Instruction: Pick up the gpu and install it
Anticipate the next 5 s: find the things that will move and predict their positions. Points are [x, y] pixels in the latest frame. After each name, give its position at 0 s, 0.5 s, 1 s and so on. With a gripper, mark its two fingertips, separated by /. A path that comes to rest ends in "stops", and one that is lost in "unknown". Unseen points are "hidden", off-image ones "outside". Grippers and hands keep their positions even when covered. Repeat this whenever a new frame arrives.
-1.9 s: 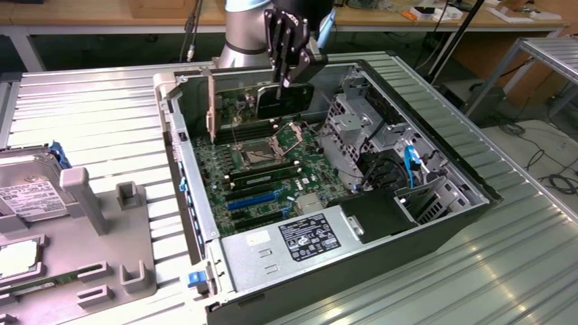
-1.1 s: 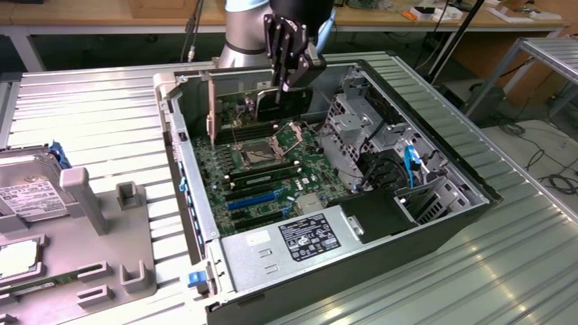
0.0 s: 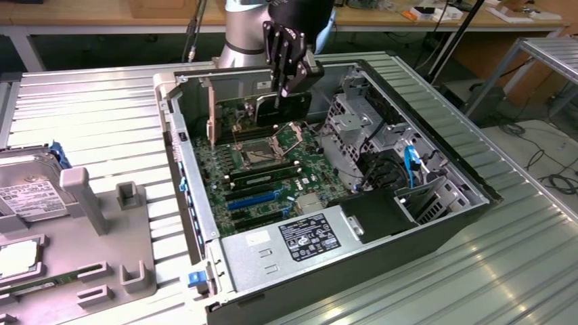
graphics card: [258, 114] [258, 117] [257, 117] [257, 118] [257, 120] [257, 121] [257, 123] [256, 125] [256, 127] [257, 130] [257, 133]
gripper: [276, 97]/[281, 104] [276, 100]/[280, 107] [275, 101]/[280, 108] [275, 101]/[280, 108] [275, 101]/[280, 108] [275, 103]/[280, 110] [274, 106]/[279, 113] [274, 108]/[279, 115] [273, 113]/[278, 120] stops

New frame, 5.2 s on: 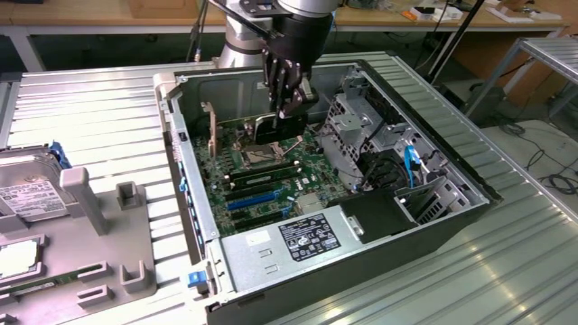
graphics card: [257, 134] [259, 139] [260, 144] [261, 150] [260, 157] [260, 164] [259, 170] [255, 178] [253, 181] stops
gripper: [274, 117]/[279, 124] [277, 124]/[281, 131] [278, 129]/[282, 137] [278, 132]/[282, 139] [278, 135]/[282, 143] [281, 146]/[285, 153] [278, 153]/[282, 161] [273, 162]/[277, 170] [268, 167]/[272, 175] stops

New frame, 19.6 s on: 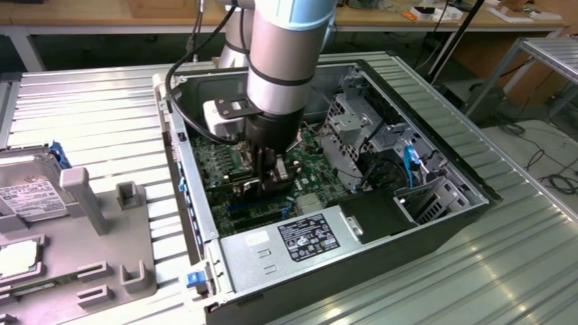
gripper: [258, 177]/[264, 191] [258, 168]/[265, 182] [260, 173]/[262, 177] [261, 175]/[261, 175] [261, 175]/[261, 175] [258, 178]/[258, 178] [253, 180]/[253, 181] [251, 181]/[251, 181] [249, 183]/[250, 183] [249, 184]/[249, 184] [246, 173]/[246, 173]

